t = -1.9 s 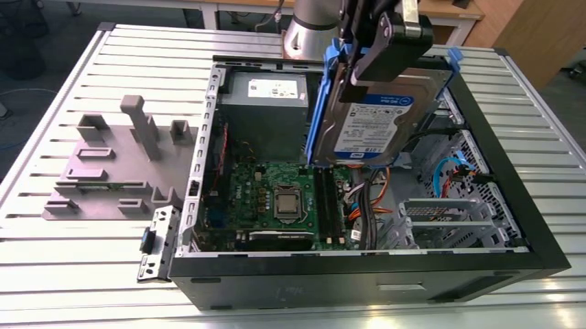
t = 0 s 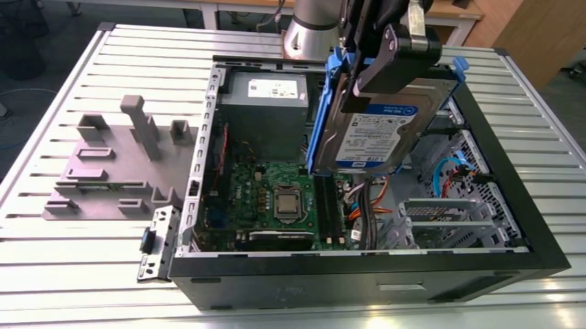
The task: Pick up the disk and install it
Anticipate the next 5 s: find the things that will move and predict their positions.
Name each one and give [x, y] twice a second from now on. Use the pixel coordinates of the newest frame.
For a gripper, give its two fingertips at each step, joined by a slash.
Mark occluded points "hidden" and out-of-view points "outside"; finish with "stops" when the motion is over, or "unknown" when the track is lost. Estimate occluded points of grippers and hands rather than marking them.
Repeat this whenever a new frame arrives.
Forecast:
hard drive in blue caddy: [382, 119] [383, 121] [387, 127] [398, 132] [414, 134] [421, 136] [422, 138] [424, 140] [426, 142] [432, 142] [438, 142]
gripper: [347, 87]/[352, 108] [348, 88]/[353, 109] [350, 95]/[355, 117] [364, 100]/[370, 122] [383, 103]/[390, 125] [391, 108]/[399, 130] [393, 111]/[401, 134] [393, 111]/[401, 134] [393, 111]/[401, 134] [395, 111]/[403, 134] [404, 112]/[412, 134]

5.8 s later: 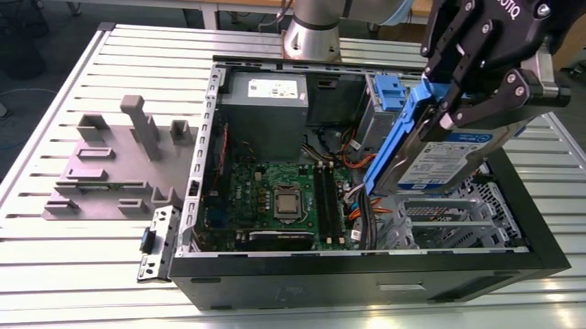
hard drive in blue caddy: [447, 142] [450, 143] [453, 145] [457, 147] [464, 149] [470, 151] [476, 154] [483, 156] [484, 159] [486, 162] [488, 165]
gripper: [421, 112]/[430, 135] [425, 115]/[435, 137] [426, 117]/[436, 139] [432, 119]/[442, 142] [441, 121]/[452, 144] [450, 123]/[461, 146] [458, 126]/[469, 149] [465, 129]/[476, 152] [468, 132]/[479, 154] [469, 136]/[480, 159] [471, 140]/[483, 162]

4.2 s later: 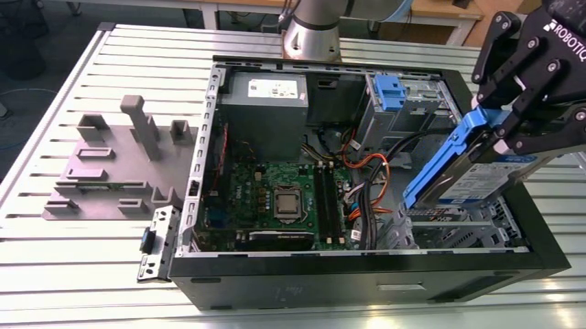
hard drive in blue caddy: [485, 160] [487, 163] [489, 166] [488, 168] [487, 170] [487, 170] [488, 171] [488, 172] [488, 173] [486, 174] [483, 175]
gripper: [468, 133]/[480, 156] [470, 138]/[481, 160] [472, 141]/[483, 163] [471, 144]/[482, 166] [470, 146]/[481, 169] [471, 146]/[482, 169] [472, 146]/[483, 168] [472, 147]/[484, 170] [472, 148]/[483, 170] [470, 150]/[481, 172] [468, 152]/[479, 174]

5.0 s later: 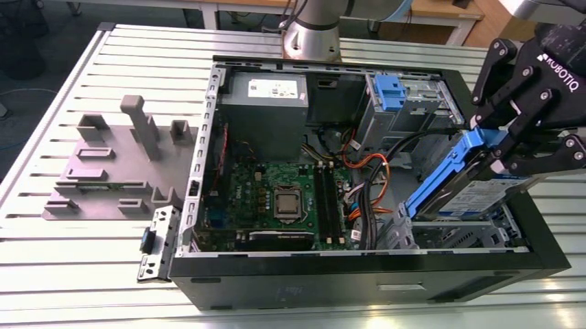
hard drive in blue caddy: [483, 175] [471, 190] [453, 206] [430, 222] stops
gripper: [468, 152]/[479, 174] [468, 152]/[479, 174] [466, 149]/[480, 179] [461, 153]/[476, 185] [459, 165]/[468, 184] [458, 178]/[459, 180] [454, 183]/[455, 184] [451, 186]/[451, 187] [447, 191]/[447, 191] [443, 194]/[443, 195] [443, 195]/[443, 195]

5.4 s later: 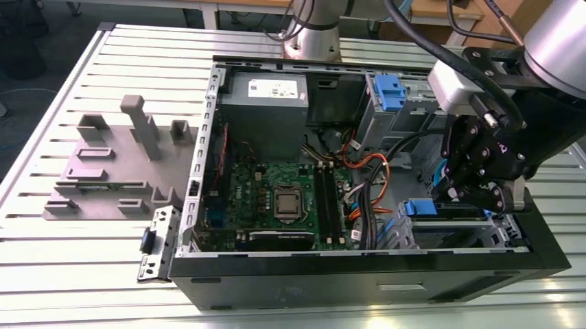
gripper: [442, 196]/[442, 196] [442, 196]/[442, 197] [442, 196]/[442, 197] [447, 196]/[447, 197] [455, 196]/[455, 197] [456, 196]/[457, 197] [466, 196]/[466, 197] [473, 196]/[473, 197] [479, 196]/[479, 197] [481, 194]/[481, 195] [483, 190]/[483, 191]

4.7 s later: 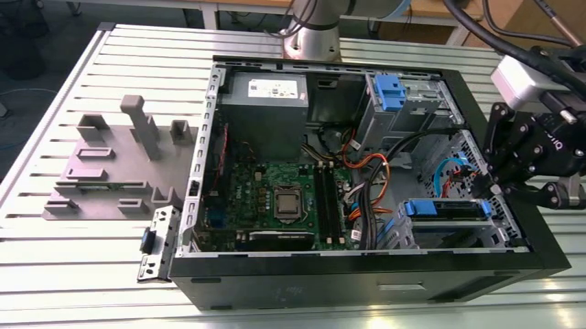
gripper: [482, 192]/[482, 193] [485, 189]/[485, 189] [494, 187]/[494, 187] [494, 182]/[494, 183] [493, 179]/[494, 180] [490, 172]/[497, 185] [486, 168]/[494, 185] [482, 166]/[490, 183] stops

